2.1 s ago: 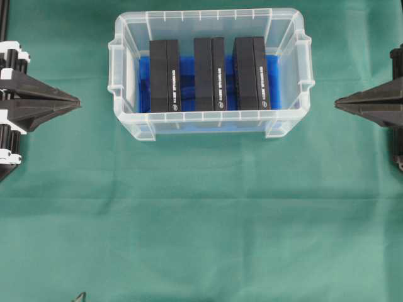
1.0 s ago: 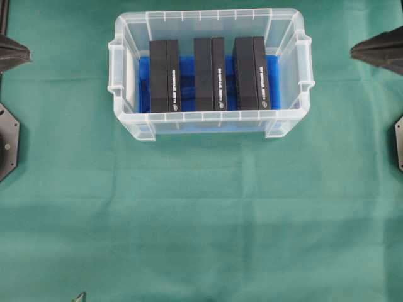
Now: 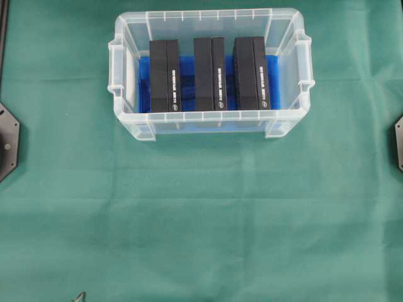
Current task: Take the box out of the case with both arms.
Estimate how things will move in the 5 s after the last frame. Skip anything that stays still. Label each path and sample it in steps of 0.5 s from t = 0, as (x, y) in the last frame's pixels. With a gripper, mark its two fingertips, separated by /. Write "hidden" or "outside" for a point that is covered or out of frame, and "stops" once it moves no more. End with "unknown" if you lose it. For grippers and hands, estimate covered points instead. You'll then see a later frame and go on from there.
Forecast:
left gripper: outside outside outside outside (10, 43)/(10, 47) (28, 45)/(28, 51) (39, 41)/(39, 48) (33, 41)/(63, 43) (69, 35)/(110, 36) (96, 33)/(139, 35) (115, 33)/(161, 36)
right gripper: outside (394, 63)/(395, 71) outside outside outside outside outside (401, 17)/(361, 25) (353, 18)/(311, 27) (321, 19)/(278, 29) (300, 20)/(257, 30)

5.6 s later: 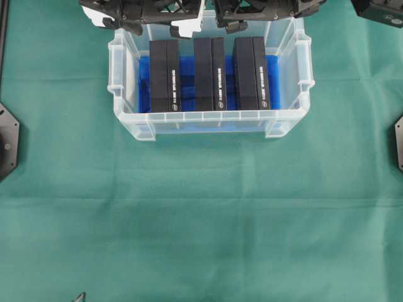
left gripper: (139, 33)/(188, 37) (141, 33)/(188, 37) (142, 33)/(189, 37) (142, 32)/(189, 36) (142, 31)/(190, 36) (142, 30)/(190, 35) (143, 34)/(189, 38) (144, 46)/(189, 50) (144, 59)/(188, 62) (144, 66)/(188, 69) (145, 70)/(189, 72)
right gripper: (274, 21)/(229, 32) (274, 21)/(229, 32) (274, 21)/(229, 32) (274, 21)/(229, 32) (274, 21)/(229, 32) (274, 22)/(229, 33) (274, 30)/(230, 40) (273, 47)/(231, 56) (272, 61)/(230, 68) (271, 68)/(229, 75) (270, 72)/(229, 79)

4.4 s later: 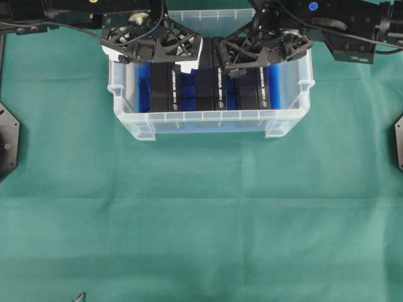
black camera box: (165, 81) (166, 81) (167, 81) (167, 81) (165, 81) (165, 79) (164, 70) (164, 54) (167, 34) (164, 33) (163, 32)
black camera box: (252, 79) (251, 79) (251, 79) (251, 79) (254, 79) (254, 77) (255, 66) (260, 46) (256, 18) (259, 9) (259, 9)
left gripper: (144, 65)/(188, 69) (145, 70)/(189, 72) (146, 72)/(189, 74) (148, 74)/(186, 76) (150, 74)/(181, 77) (150, 72)/(181, 74) (148, 56)/(182, 60) (146, 29)/(185, 34) (145, 2)/(190, 7) (141, 1)/(188, 5) (140, 0)/(187, 4)
right gripper: (271, 67)/(229, 74) (271, 72)/(229, 79) (269, 74)/(230, 81) (268, 74)/(232, 80) (269, 74)/(238, 79) (270, 71)/(238, 77) (272, 55)/(237, 61) (279, 25)/(238, 33) outside outside outside

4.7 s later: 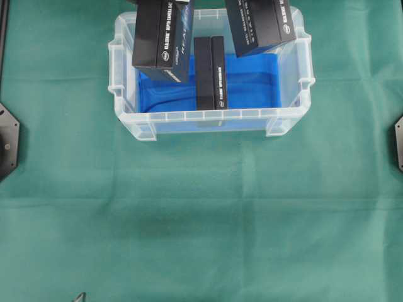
black camera box: (163, 33) (163, 31) (163, 31) (163, 31) (163, 31) (164, 46) (160, 111) (154, 184) (151, 213) (152, 210) (153, 208)
black camera box: (259, 9) (259, 9) (259, 10) (259, 10) (259, 10) (256, 26) (260, 100) (273, 171) (279, 196) stops
left gripper: (140, 1)/(187, 4) (140, 0)/(187, 4) (140, 0)/(187, 4) (140, 0)/(187, 4) (140, 0)/(187, 4) (140, 18)/(189, 23) (137, 97)/(186, 103) (131, 180)/(179, 186) (128, 211)/(176, 217) (129, 209)/(176, 214) (130, 207)/(177, 212)
right gripper: outside outside outside outside outside (280, 11)/(232, 20) (285, 90)/(237, 98) (298, 168)/(250, 176) (303, 195)/(256, 203) stops

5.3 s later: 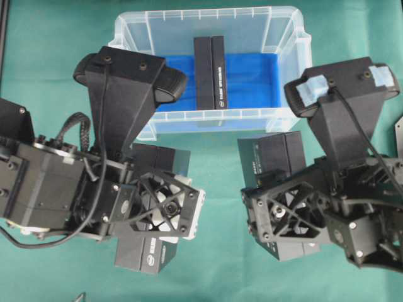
black camera box: (153, 208) (155, 210) (158, 216) (158, 223) (161, 228) (162, 229) (164, 224) stops
black camera box: (279, 196) (276, 198) (265, 206) (255, 215) (253, 217) (251, 213) stops
left gripper: (130, 207)/(178, 212) (133, 209)/(178, 214) (139, 215)/(178, 219) (141, 222)/(176, 224) (143, 225)/(179, 227) (142, 224)/(183, 228) (140, 223)/(187, 227) (138, 221)/(186, 226) (127, 218)/(178, 223) (116, 214)/(170, 221) (80, 208)/(136, 215)
right gripper: (303, 195)/(256, 203) (299, 198)/(253, 206) (285, 207)/(244, 213) (273, 214)/(237, 220) (272, 216)/(234, 222) (274, 215)/(231, 222) (275, 215)/(228, 222) (278, 213)/(229, 221) (293, 208)/(242, 216) (308, 203)/(255, 212) (342, 192)/(287, 201)

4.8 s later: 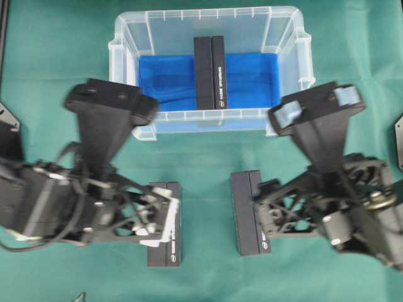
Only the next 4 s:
left gripper: (110, 212)/(165, 219) (36, 200)/(92, 207) (2, 187)/(52, 193) (2, 179)/(52, 185) (7, 137)/(55, 143) (11, 95)/(57, 100) (14, 69)/(59, 74) stops
right gripper: (317, 199)/(263, 209) (378, 180)/(325, 189) (402, 169)/(361, 177) (402, 162)/(358, 170) (402, 116)/(360, 124) (402, 70)/(363, 77) (402, 42)/(365, 49) (402, 43)/(365, 50) (402, 46)/(361, 53)

